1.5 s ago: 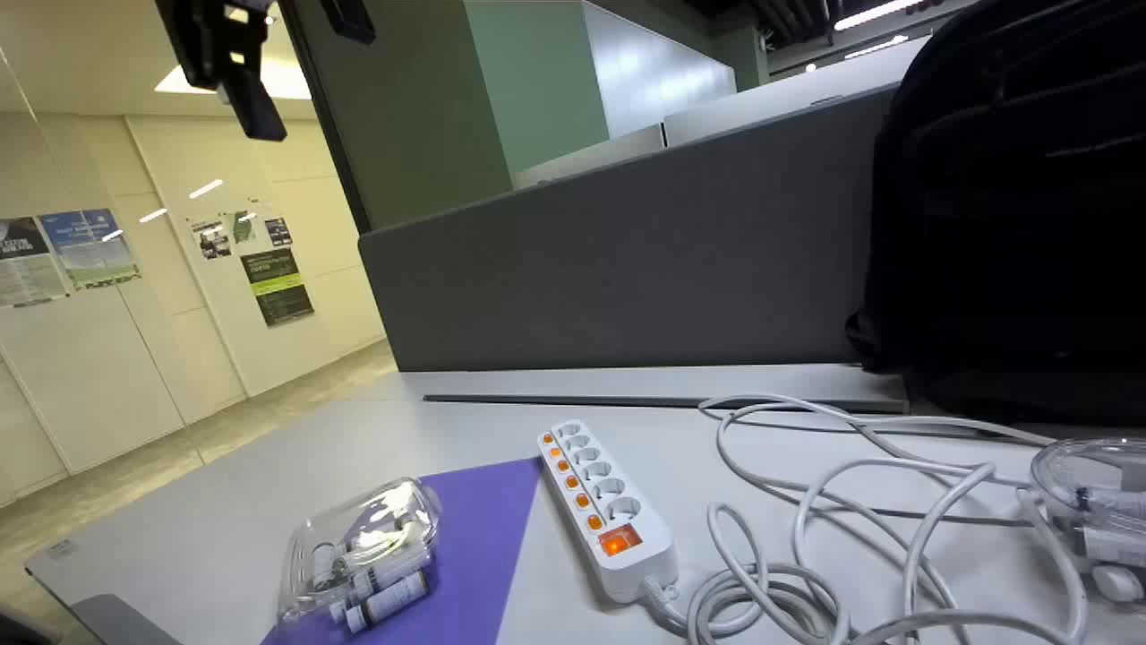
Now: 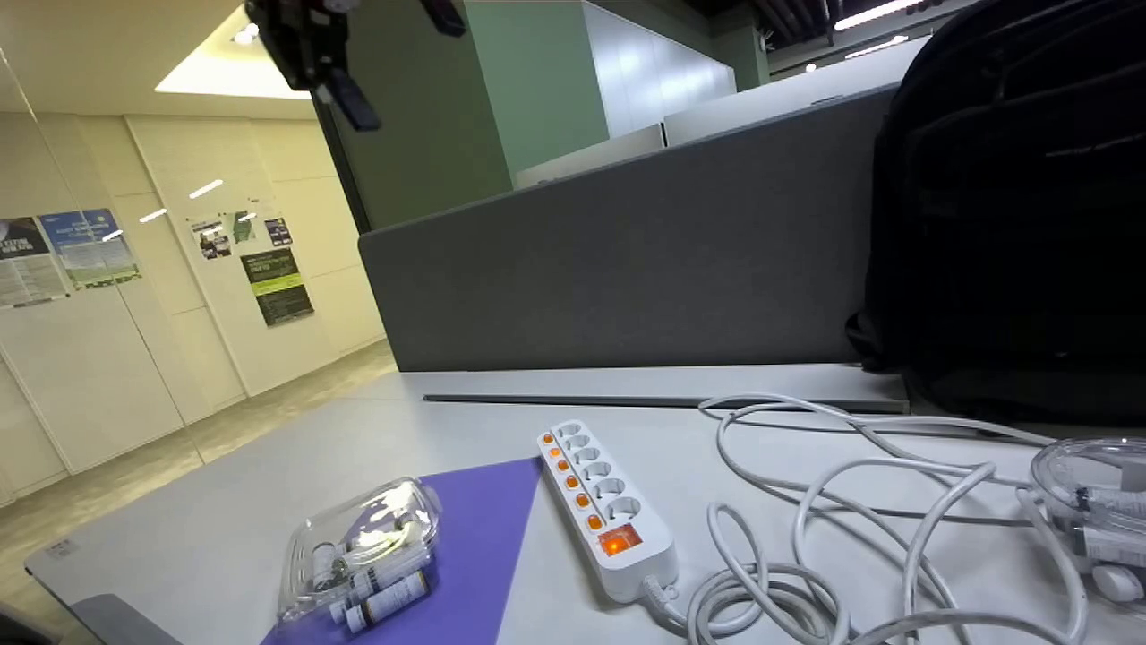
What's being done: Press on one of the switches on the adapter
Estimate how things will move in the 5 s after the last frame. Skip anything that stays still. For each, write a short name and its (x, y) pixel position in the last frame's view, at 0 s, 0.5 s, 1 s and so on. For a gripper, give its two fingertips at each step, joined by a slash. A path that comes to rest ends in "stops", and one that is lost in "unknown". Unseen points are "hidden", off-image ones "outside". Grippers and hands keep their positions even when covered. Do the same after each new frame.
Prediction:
black two-finger gripper: (369, 127)/(455, 34) (495, 206)/(576, 150) (509, 298)/(587, 279) (521, 326)/(594, 310) (534, 344)/(602, 326) (540, 382)/(580, 371) (547, 420)/(558, 417) (547, 434)/(554, 432) (546, 445)/(553, 443) (544, 455)/(552, 453) (548, 459)/(555, 457)

